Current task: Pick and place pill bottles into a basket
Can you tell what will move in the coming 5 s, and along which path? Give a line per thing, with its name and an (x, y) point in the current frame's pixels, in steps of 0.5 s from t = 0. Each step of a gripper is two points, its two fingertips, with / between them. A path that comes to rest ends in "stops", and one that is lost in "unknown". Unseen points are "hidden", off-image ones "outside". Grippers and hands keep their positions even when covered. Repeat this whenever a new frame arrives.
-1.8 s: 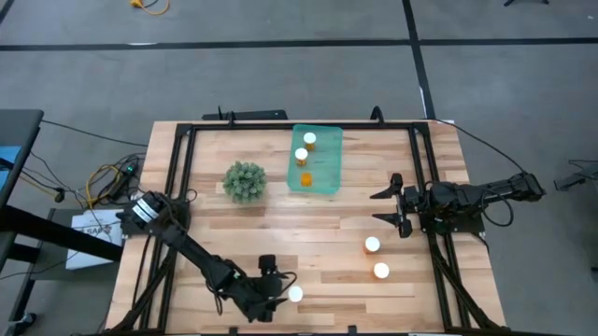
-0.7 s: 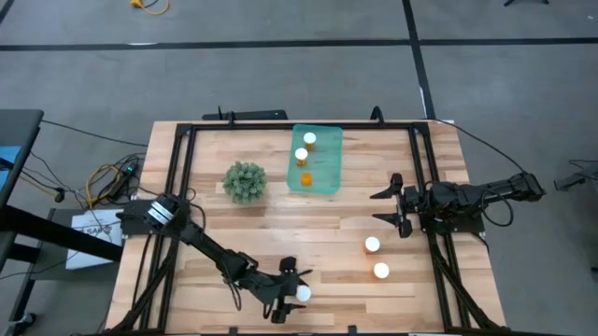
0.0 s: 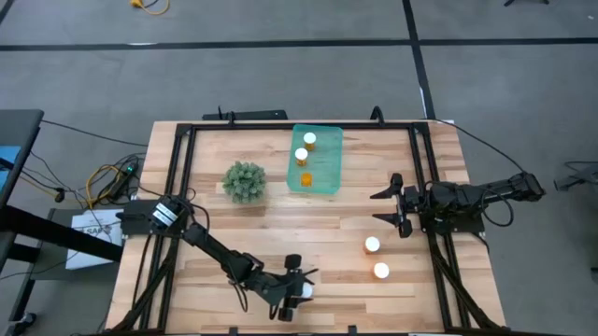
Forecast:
orange pill bottle with white cap: (305, 292) (318, 238) (324, 172) (332, 142) (334, 140) (333, 143) (333, 146) stops
robot's left gripper: (314, 286)/(313, 298) (329, 228)/(331, 241) (330, 147)/(336, 157) (340, 130)/(346, 139) (336, 130)/(343, 136) (332, 133)/(339, 139) (333, 133)/(342, 140) (340, 129)/(349, 138) (353, 138)/(357, 154) (277, 182)/(280, 205) (221, 219)/(225, 241)

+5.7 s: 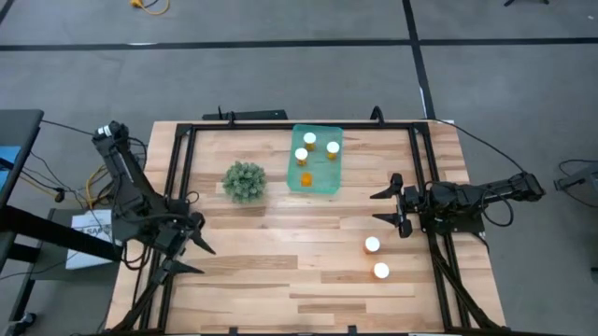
robot's left gripper: (216, 254)/(206, 272) (213, 265)/(200, 280) (213, 268)/(200, 281) (226, 252)/(216, 267) (240, 230)/(232, 245) (241, 211)/(235, 225) (240, 200)/(237, 214) stops
robot's right gripper: (372, 215)/(370, 198) (372, 215)/(370, 198) (372, 215)/(370, 198) (372, 215)/(370, 198) (372, 215)/(370, 198) (372, 215)/(370, 198) (372, 215)/(370, 198) (372, 215)/(370, 198) (372, 215)/(370, 198) (373, 203)/(373, 186) (375, 209)/(375, 192)

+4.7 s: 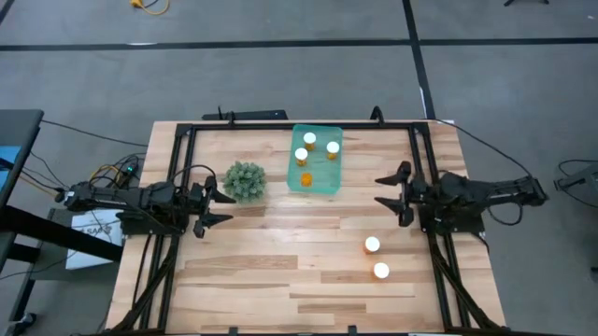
orange pill bottle with white cap: (379, 272) (379, 272) (379, 272) (379, 272) (379, 272) (379, 272) (379, 272) hidden hidden (333, 223) (326, 172)
robot's right gripper: (374, 198)/(375, 181) (382, 224)/(380, 207) (403, 265)/(401, 248) (394, 282)/(392, 264) (385, 276)/(384, 258) (382, 278)/(380, 260) (382, 283)/(379, 265) (379, 282)/(376, 267) (366, 279)/(364, 265) (328, 230)/(326, 217) (326, 173)/(327, 162)

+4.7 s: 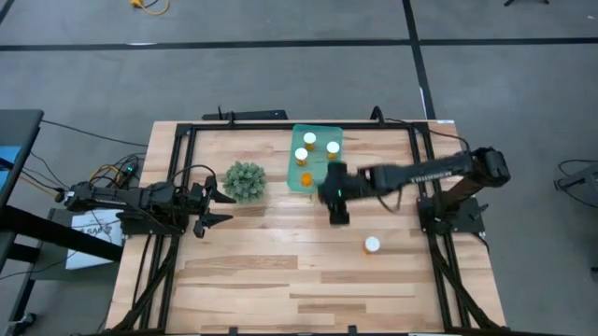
orange pill bottle with white cap: (322, 196) (328, 157) (324, 167) stops
orange pill bottle with white cap: (371, 245) (371, 245) (371, 245) (371, 245) (371, 245) (371, 245) (371, 245) (371, 245) hidden hidden (343, 196)
robot's right gripper: (322, 202)/(322, 191) (328, 164)/(330, 154) (325, 173)/(326, 164) (323, 175)/(326, 161) (332, 181)/(331, 162) (371, 221)/(370, 200) (379, 246)/(377, 226) (378, 252)/(375, 233) (371, 255)/(369, 236) (368, 246)/(367, 234) (348, 214)/(347, 202)

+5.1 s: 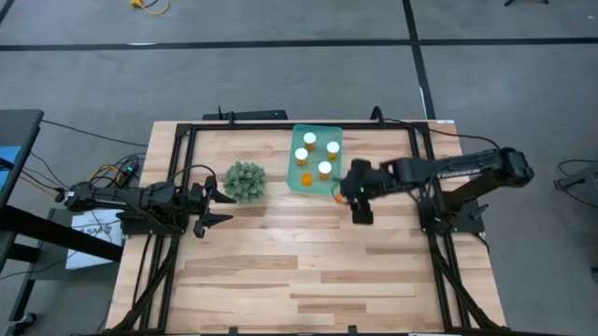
orange pill bottle with white cap: (343, 196) (339, 192) (335, 187) stops
robot's right gripper: (346, 204)/(345, 191) (338, 182)/(338, 171) (332, 192)/(332, 181) (327, 188)/(327, 174) (352, 199)/(349, 182) (377, 224)/(369, 206) (391, 231)/(380, 213) (398, 237)/(386, 219) (393, 250)/(381, 235) stops

